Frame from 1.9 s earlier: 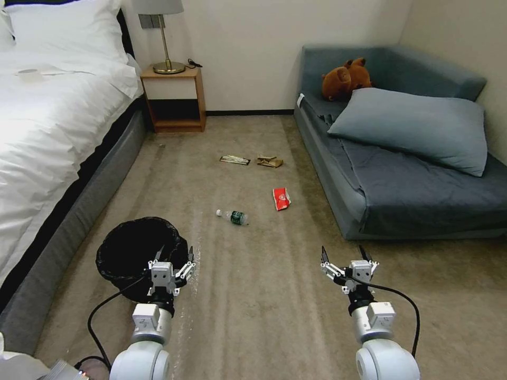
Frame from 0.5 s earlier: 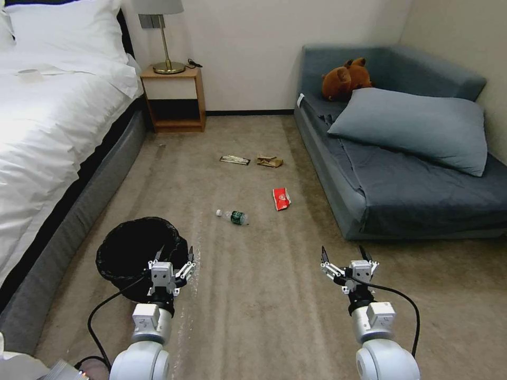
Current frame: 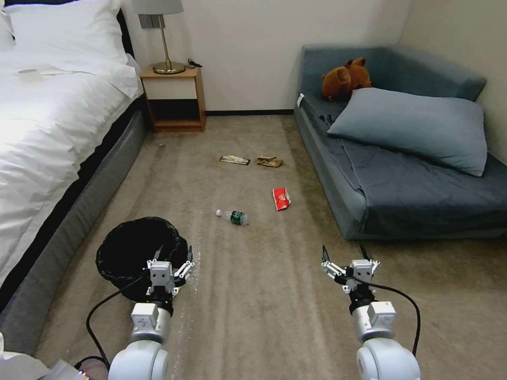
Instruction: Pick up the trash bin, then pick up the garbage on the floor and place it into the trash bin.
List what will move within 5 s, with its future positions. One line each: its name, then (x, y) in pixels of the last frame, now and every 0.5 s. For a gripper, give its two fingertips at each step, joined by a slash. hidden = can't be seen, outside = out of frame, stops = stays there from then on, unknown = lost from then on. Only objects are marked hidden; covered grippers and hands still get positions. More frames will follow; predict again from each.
robot's left gripper: (162, 249)/(190, 250) (83, 227)/(124, 224) (113, 236)/(151, 238) (109, 242)/(148, 243) (110, 241)/(149, 242) (104, 243)/(144, 241) (70, 276)/(108, 255) (74, 284)/(104, 256) (97, 289)/(123, 261) (99, 290)/(123, 262) (103, 294)/(119, 274)
robot's right gripper: (360, 246)/(324, 247) (418, 214)/(376, 216) (399, 220)/(359, 224) (375, 230)/(337, 236) (377, 228)/(338, 233) (375, 228)/(337, 229) (372, 232)/(334, 234) (364, 236)/(327, 240) (366, 241)/(328, 246) (365, 248)/(327, 255) (365, 254)/(327, 261)

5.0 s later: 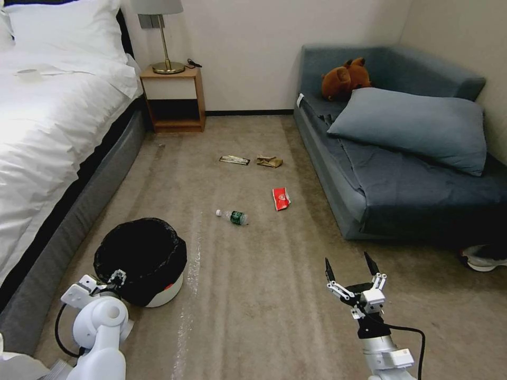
trash bin with black liner: (141, 262) (139, 265) (141, 271) (147, 268) (153, 266) (161, 268) stops
clear plastic bottle with green label: (233, 217) (233, 217) (233, 217) (233, 217) (233, 217) (233, 217) (233, 217) (233, 217) (233, 219) (232, 224) (231, 228)
robot's left gripper: (103, 294)/(119, 274) (108, 288)/(112, 284) (106, 288)/(106, 287) (107, 281)/(108, 280) (111, 268)/(112, 267) (117, 267)/(118, 267) (124, 269)/(125, 269) (121, 267)/(122, 267) stops
robot's right gripper: (365, 254)/(327, 261) (366, 258)/(328, 265) (363, 258)/(325, 264) (364, 256)/(327, 260) (363, 249)/(327, 252) (379, 248)/(339, 250) (381, 243)/(341, 246) (379, 238)/(339, 241) stops

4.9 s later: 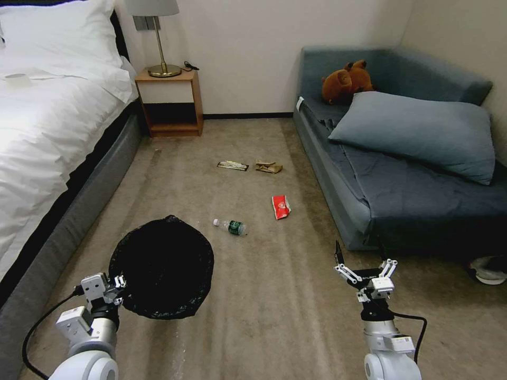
clear plastic bottle with green label: (231, 226) (231, 233) (231, 240) (232, 248) (231, 258) (230, 269) (229, 281) (228, 294) (225, 309) (224, 325) (224, 325)
robot's left gripper: (119, 268)/(120, 268) (119, 268)/(120, 268) (121, 270)/(121, 270) (120, 269)/(121, 269) (119, 270)/(119, 270) (116, 266)/(116, 266) (113, 263)/(114, 263) (112, 266)/(113, 266) stops
robot's right gripper: (377, 239)/(338, 244) (381, 238)/(341, 243) (386, 237)/(346, 241) (390, 232)/(349, 235) (390, 235)/(349, 239) (391, 234)/(350, 238) (396, 233)/(354, 238) (395, 236)/(352, 241) (395, 236)/(352, 241) (391, 235)/(347, 242) (376, 234)/(334, 247)

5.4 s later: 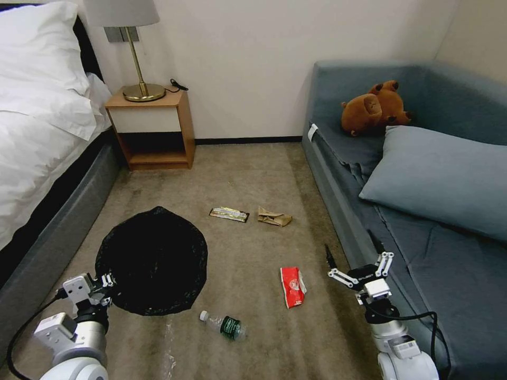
trash bin with black liner: (151, 262) (149, 261) (147, 256) (150, 251) (154, 253) (156, 259) (156, 264) stops
robot's left gripper: (108, 265)/(108, 265) (103, 267)/(104, 267) (99, 259)/(100, 259) (108, 253)/(109, 253) (112, 258)/(113, 258) (114, 263)/(115, 263) (113, 268)/(113, 268) stops
robot's right gripper: (368, 232)/(326, 247) (336, 231)/(302, 249) (294, 242)/(269, 264) (259, 271)/(241, 298) (232, 299)/(217, 329) (236, 308)/(226, 341) (218, 317)/(211, 351) (226, 315)/(220, 347) (234, 313)/(229, 345) (234, 320)/(231, 337) (232, 318)/(230, 329)

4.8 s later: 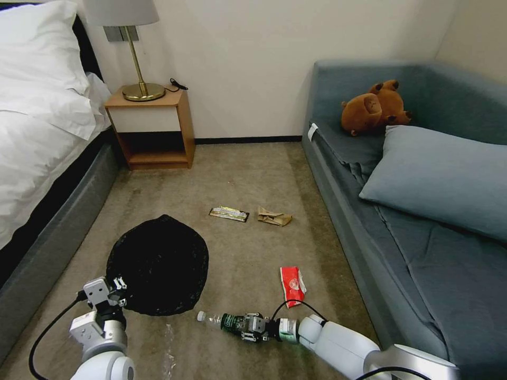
trash bin with black liner: (158, 266) (159, 265) (160, 261) (162, 247) (160, 242) (161, 244) (165, 249) (168, 254) (171, 255) (173, 254) (175, 254)
clear plastic bottle with green label: (223, 321) (225, 317) (228, 305) (236, 281) (249, 261) (249, 243) (241, 226) (232, 208) (203, 217) (187, 229) (182, 236)
robot's left gripper: (114, 270)/(115, 269) (117, 269)/(117, 269) (116, 265)/(117, 265) (118, 252)/(118, 252) (114, 249)/(115, 248) (120, 254)/(121, 253) (123, 262)/(124, 262) (130, 264)/(130, 264) (132, 263)/(133, 262) (135, 263)/(135, 263) (141, 261)/(141, 260)
robot's right gripper: (232, 321)/(231, 331) (234, 317)/(232, 327) (236, 304)/(233, 314) (243, 284)/(238, 292) (256, 266)/(250, 273) (266, 244)/(259, 250) (263, 224)/(255, 229) (242, 211)/(234, 218) (209, 225)/(201, 233) (195, 235)/(188, 244) (193, 241)/(186, 250)

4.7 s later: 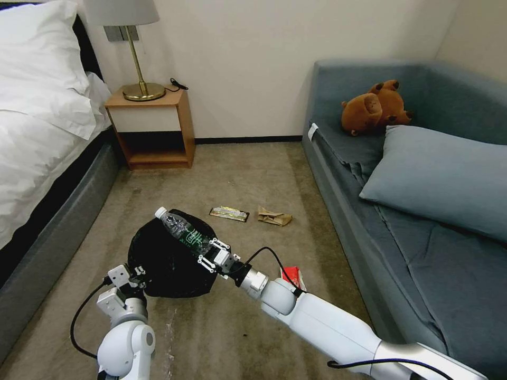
trash bin with black liner: (174, 254) (176, 253) (178, 252) (179, 252) (179, 252) (180, 252) (183, 254) (185, 255) (183, 254) (183, 255) (181, 258)
clear plastic bottle with green label: (185, 233) (181, 238) (176, 243) (181, 257) (187, 273) (189, 273) (191, 275) (193, 276) (191, 275) (191, 275) (189, 278)
robot's left gripper: (137, 262)/(137, 261) (141, 261)/(142, 261) (143, 259)/(143, 259) (141, 259)/(142, 259) (143, 259)/(143, 258) (142, 259)/(143, 259) (146, 259)/(147, 259) (148, 260)/(149, 260) (147, 260)/(148, 259) (148, 262)/(148, 262) (145, 265)/(146, 264)
robot's right gripper: (195, 237)/(188, 246) (191, 243)/(185, 252) (187, 247)/(181, 257) (194, 239)/(175, 266) (200, 231)/(179, 260) (241, 191)/(215, 212) (335, 151)/(304, 155) (382, 159)/(351, 152) (362, 167)/(327, 168) (362, 156)/(324, 158) (332, 187)/(303, 191)

